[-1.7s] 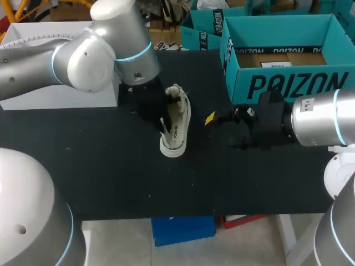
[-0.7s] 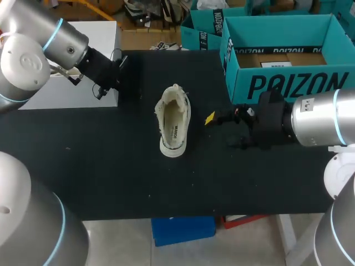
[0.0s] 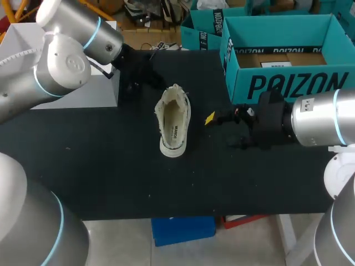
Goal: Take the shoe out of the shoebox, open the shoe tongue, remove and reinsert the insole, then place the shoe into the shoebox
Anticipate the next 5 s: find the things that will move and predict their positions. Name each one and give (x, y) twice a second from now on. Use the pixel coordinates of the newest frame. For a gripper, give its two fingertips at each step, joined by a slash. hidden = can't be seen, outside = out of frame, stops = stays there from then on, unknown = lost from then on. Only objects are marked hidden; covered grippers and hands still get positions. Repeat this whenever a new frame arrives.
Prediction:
robot's left gripper: (167, 88)/(167, 88) (175, 96)/(175, 96) (168, 114)/(168, 114) (164, 99)/(164, 99) (168, 109)/(168, 109) (173, 119)/(173, 119) (169, 107)/(169, 107) (169, 104)/(169, 104) (177, 112)/(177, 112) (169, 100)/(169, 100) (156, 93)/(146, 100)

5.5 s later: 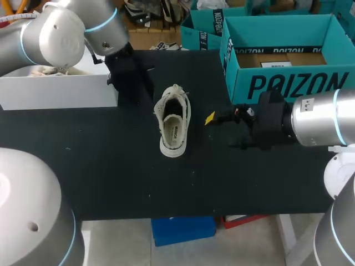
cream canvas sneaker: (174, 120) (174, 120) (174, 120) (174, 120) (173, 120) (169, 111) (153, 86) (120, 47) (87, 24) (59, 25) (55, 34)
robot's left gripper: (153, 99)/(141, 103) (157, 110)/(146, 111) (161, 116)/(152, 117) (164, 123)/(156, 123) (161, 124)/(161, 124) (163, 115)/(162, 115) (152, 92)/(151, 93) (125, 52)/(124, 53) (75, 30)/(75, 31) (56, 35)/(56, 36) (53, 43)/(53, 44)

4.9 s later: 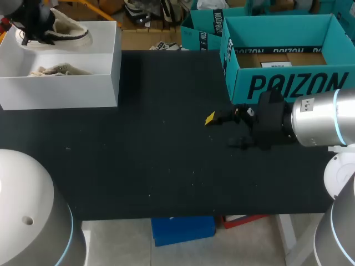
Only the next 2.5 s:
cream canvas sneaker: (54, 33) (56, 40) (58, 44) (59, 47) (62, 50) (64, 59)
robot's left gripper: (53, 42)/(53, 42) (56, 48)/(55, 49) (58, 52)/(57, 53) (59, 55)/(59, 56) (62, 57)/(61, 58) (64, 53)/(61, 61)

